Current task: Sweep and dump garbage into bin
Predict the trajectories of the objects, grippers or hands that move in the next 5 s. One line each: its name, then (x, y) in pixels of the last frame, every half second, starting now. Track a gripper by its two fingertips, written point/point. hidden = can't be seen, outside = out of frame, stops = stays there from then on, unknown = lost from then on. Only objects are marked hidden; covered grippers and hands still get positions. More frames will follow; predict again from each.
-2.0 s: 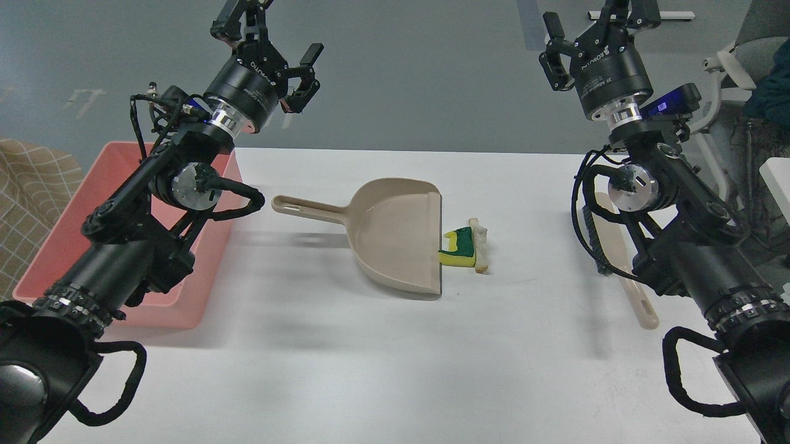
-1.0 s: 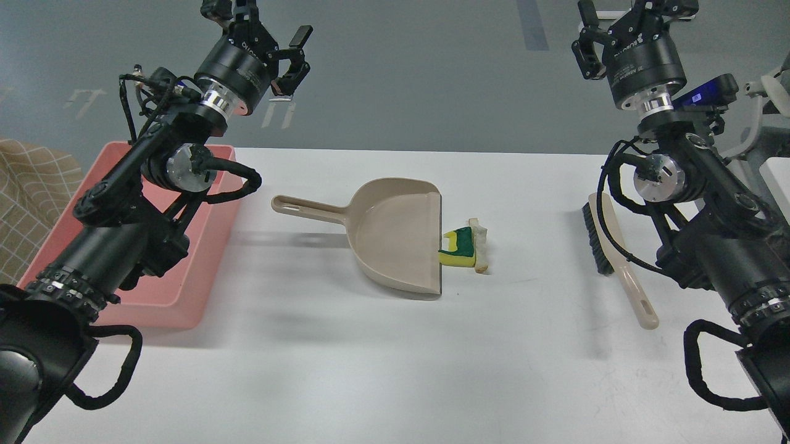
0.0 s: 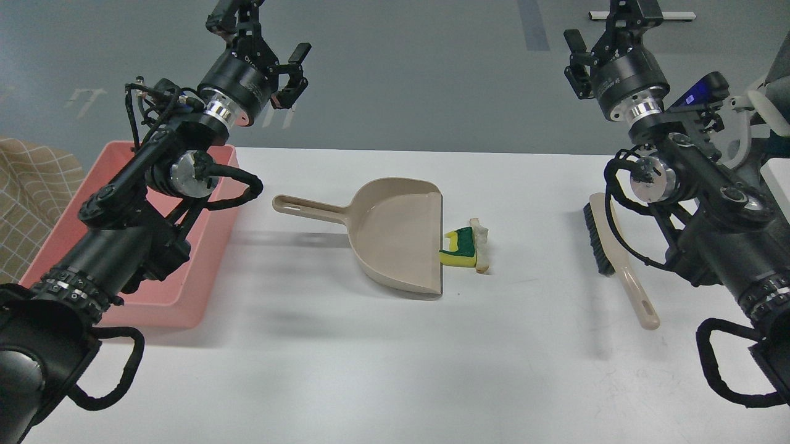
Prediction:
robot's left gripper: outside/(298, 40) outside/(317, 50) outside/(332, 52) (308, 27)/(326, 81) (306, 138)/(304, 175) (301, 188)/(288, 219) (299, 194)/(285, 226) (299, 183)/(286, 213) (300, 179)/(288, 208) (297, 191)/(297, 191) (296, 192)/(296, 192)
robot's right gripper: outside/(573, 28) outside/(592, 17) outside/(587, 15) outside/(584, 15) outside/(584, 19) outside/(583, 20) outside/(585, 20) outside/(585, 18) outside/(585, 17) outside/(587, 17) outside/(598, 15)

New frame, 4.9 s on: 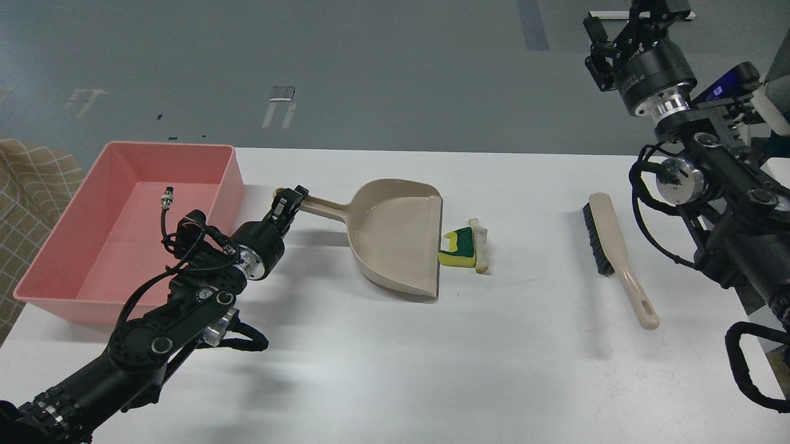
beige dustpan: (388, 232) (393, 228) (395, 227) (404, 225) (405, 226) (395, 218) stops
yellow and green sponge: (458, 248) (462, 248) (464, 248) (471, 245) stops
piece of bread: (479, 245) (481, 244) (484, 244) (495, 243) stops
robot's left gripper: (296, 193)/(296, 193) (303, 185)/(303, 185) (307, 181)/(307, 181) (315, 177)/(315, 177) (316, 179)/(316, 179) (307, 173)/(307, 173) stops
robot's right gripper: outside/(591, 17) outside/(636, 50) (667, 168)/(694, 189) (645, 259)/(687, 256) (640, 268)/(682, 269) (622, 282)/(663, 283) (614, 286)/(653, 290) (605, 291)/(635, 294) (605, 284)/(635, 287) (611, 284)/(634, 286) (619, 287)/(626, 288)

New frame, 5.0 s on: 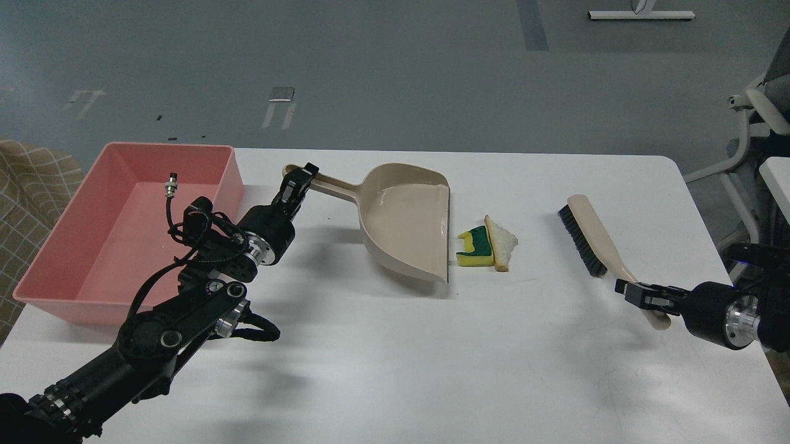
beige dustpan: (395, 215) (394, 220) (396, 227) (393, 227) (388, 227) (397, 221) (400, 183) (306, 81) (171, 85) (103, 130) (62, 119)
beige hand brush with black bristles: (604, 254) (600, 242) (573, 249) (497, 250) (449, 220) (545, 195) (626, 221) (628, 231) (615, 230) (602, 229) (598, 229)
yellow and green sponge: (475, 247) (475, 247) (475, 247) (442, 260) (397, 254) (408, 246) (413, 205) (304, 100) (166, 106) (97, 151) (109, 190)
piece of bread: (501, 243) (501, 243) (501, 243) (463, 249) (416, 243) (428, 234) (435, 191) (327, 80) (192, 85) (118, 129) (120, 166)
robot's left gripper: (306, 169)/(306, 169) (305, 170)/(305, 170) (309, 178)/(309, 178) (305, 178)/(305, 178) (299, 181)/(299, 181) (298, 186)/(298, 186) (302, 163)/(302, 163) (173, 74)/(173, 74) (23, 95)/(23, 95) outside outside
robot's right gripper: (619, 287)/(626, 288) (618, 277)/(619, 277) (590, 283)/(591, 283) (515, 288)/(515, 288) (460, 257)/(461, 257) (543, 222)/(543, 223) (647, 261)/(647, 262) (636, 267)/(637, 267) (628, 264)/(629, 265) (611, 265)/(612, 266) (607, 264)/(608, 265)

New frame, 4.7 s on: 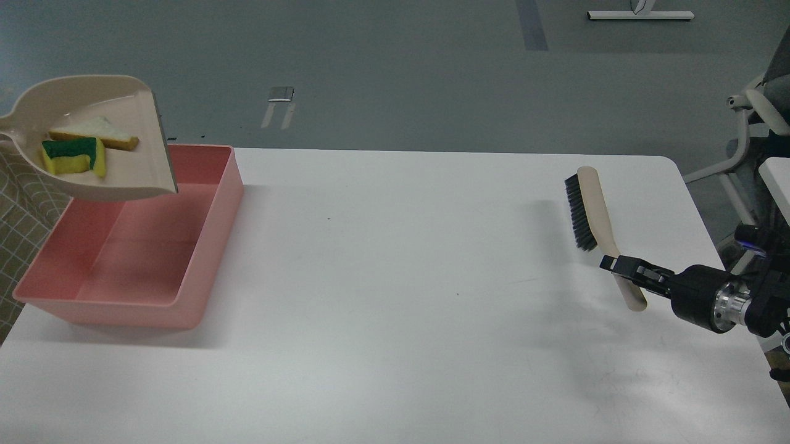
beige dustpan: (79, 136) (49, 106) (60, 69) (212, 52) (382, 139) (402, 187) (410, 209) (413, 236) stops
beige hand brush with black bristles: (599, 229) (597, 228) (596, 227) (594, 229) (593, 234) (592, 236) (590, 236) (590, 237) (589, 245) (589, 252) (588, 255)
yellow and green sponge: (73, 157) (136, 215) (183, 258) stops
piece of bread: (95, 133) (138, 191) (169, 233) stops
robot's left gripper: outside outside outside outside (291, 93)/(291, 93) (302, 148)/(302, 148) (320, 167)/(320, 167) (329, 183)/(323, 198) (324, 192)/(310, 220) (323, 209)/(308, 235) (320, 209)/(306, 235)
robot's right gripper: (607, 264)/(609, 265) (606, 264)/(608, 264) (605, 262)/(607, 263) (602, 265)/(604, 265) (603, 268)/(604, 268) (602, 270)/(603, 271) (600, 271)/(601, 271) (599, 272)/(601, 272) (598, 277)/(601, 278) (591, 281)/(610, 291) (608, 275)/(641, 294)

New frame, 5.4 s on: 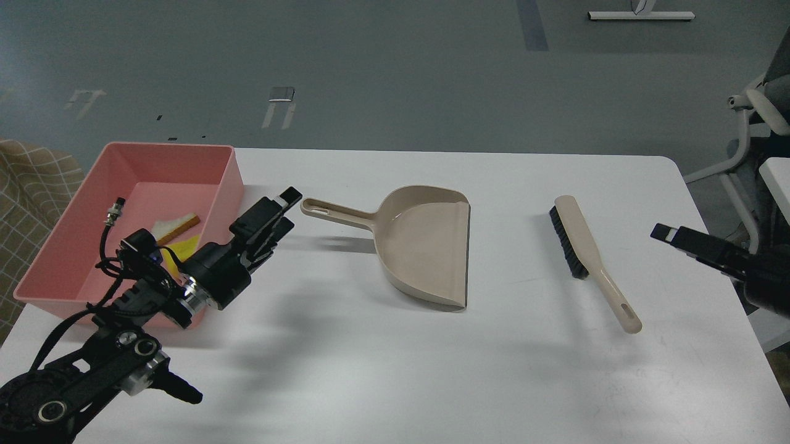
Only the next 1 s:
robot's left gripper: (298, 203)/(290, 229) outside/(248, 14) outside
robot's right gripper: (652, 251)/(687, 270) (729, 11)/(742, 46) outside

